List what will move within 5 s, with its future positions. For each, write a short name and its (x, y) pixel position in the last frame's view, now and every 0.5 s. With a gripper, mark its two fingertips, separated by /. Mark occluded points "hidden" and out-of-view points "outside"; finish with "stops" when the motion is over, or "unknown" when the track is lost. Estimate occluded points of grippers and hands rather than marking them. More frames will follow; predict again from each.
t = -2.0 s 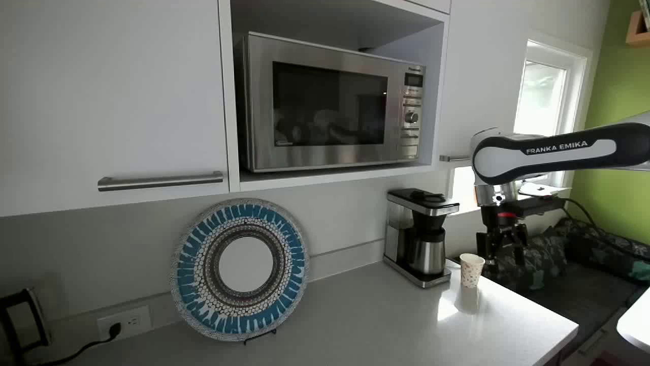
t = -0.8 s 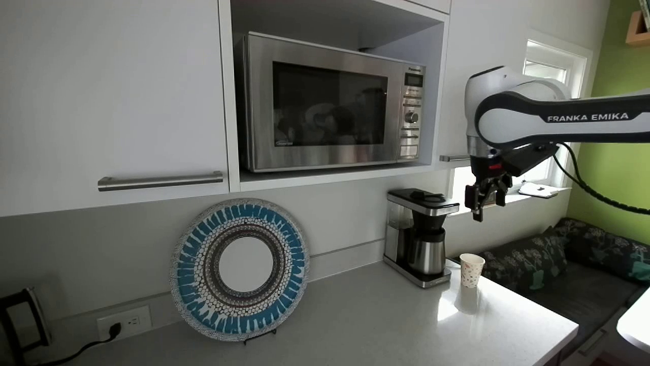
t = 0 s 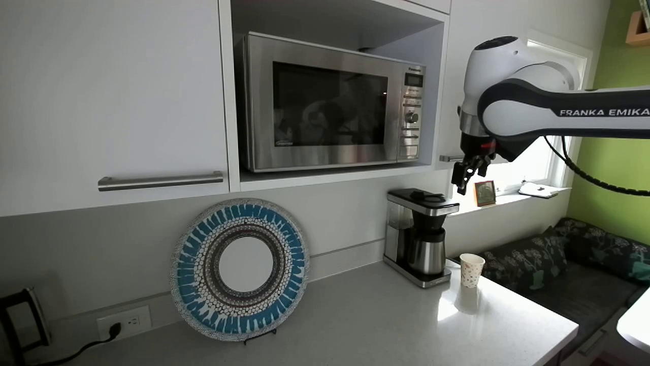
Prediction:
gripper: (481, 175)/(462, 192) (459, 162)/(444, 182) (435, 149)/(425, 170) (420, 157)/(418, 169) (418, 162)/(418, 165) (417, 153)/(417, 153) (414, 158)/(414, 158) (418, 154)/(418, 154) (418, 154)/(418, 154) (411, 154)/(411, 155) (402, 157)/(402, 157)

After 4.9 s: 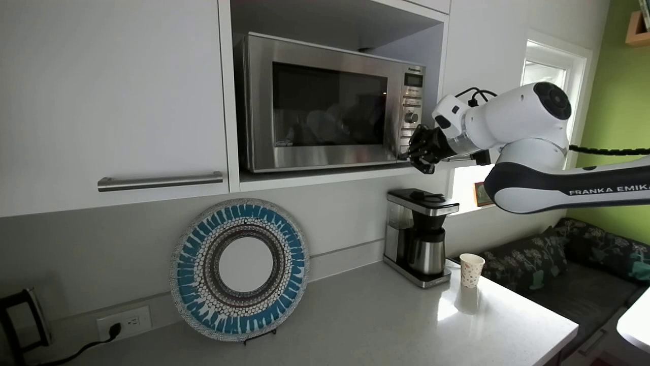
gripper: (402, 157)/(402, 158) (401, 163)/(401, 163) (401, 160)/(403, 168) (404, 163)/(404, 164) (411, 163)/(411, 163) (415, 153)/(415, 153) (409, 148)/(409, 148) (408, 148)/(408, 149) (407, 149)/(407, 150) (402, 151)/(402, 152) (401, 150)/(401, 159)

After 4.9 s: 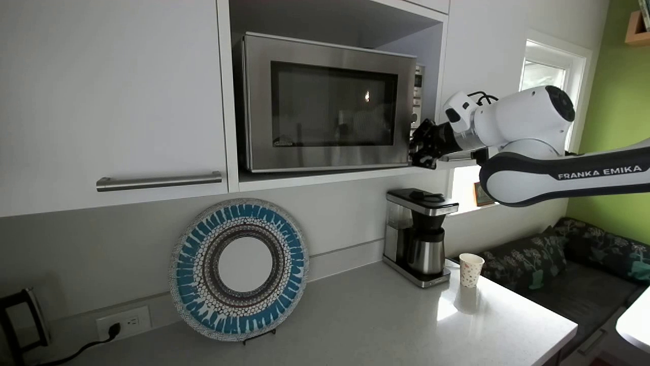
gripper: (402, 150)/(402, 156) (401, 150)/(405, 168) (402, 150)/(407, 176) (415, 133)/(423, 159) (415, 113)/(422, 138) (413, 115)/(419, 139) (413, 106)/(415, 128) (404, 107)/(406, 125) (405, 107)/(411, 123) (405, 109)/(418, 122) (407, 110)/(420, 121)

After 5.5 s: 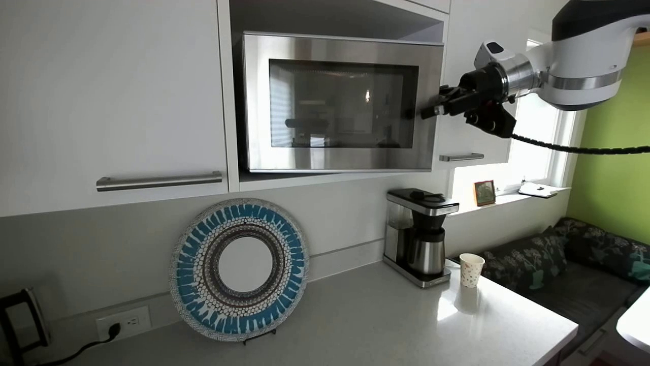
stainless steel microwave door: (342, 104) (347, 104) (349, 102) stops
gripper: (407, 108)/(421, 116) (420, 107)/(440, 105) (428, 104)/(453, 97) (435, 104)/(464, 95) (437, 107)/(465, 99) (441, 103)/(473, 85) (442, 103)/(473, 84) (441, 107)/(469, 88) (433, 107)/(452, 84) (431, 109)/(450, 84) (435, 119)/(450, 98)

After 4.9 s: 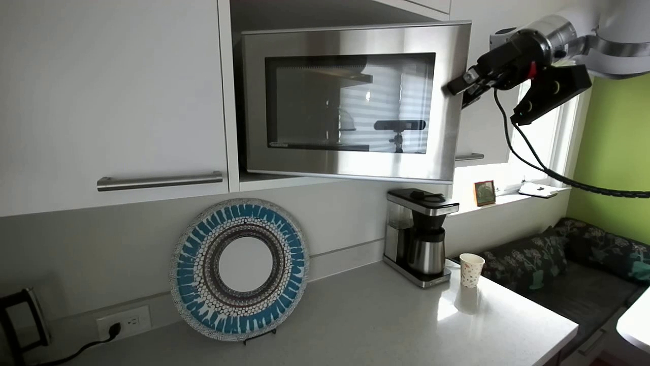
gripper: (434, 116)/(449, 94) (449, 128)/(468, 112) (460, 125)/(477, 120) (425, 113)/(428, 114) (416, 119)/(418, 119) (433, 110)/(433, 110) (441, 105)/(442, 105) (458, 99)/(477, 91) (455, 109)/(475, 95) (429, 137)/(435, 113) (399, 132)/(397, 100)

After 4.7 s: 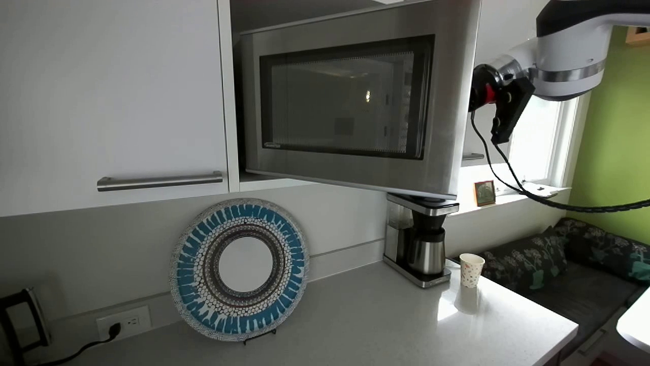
gripper: (416, 137)/(419, 108) (395, 132)/(391, 100) (382, 136)/(376, 102) (366, 146)/(353, 115) (356, 142)/(345, 117) (344, 141)/(338, 129) (340, 142)/(333, 127) (336, 136)/(334, 133) (339, 143)/(330, 127) (344, 149)/(327, 121) (342, 149)/(326, 125)

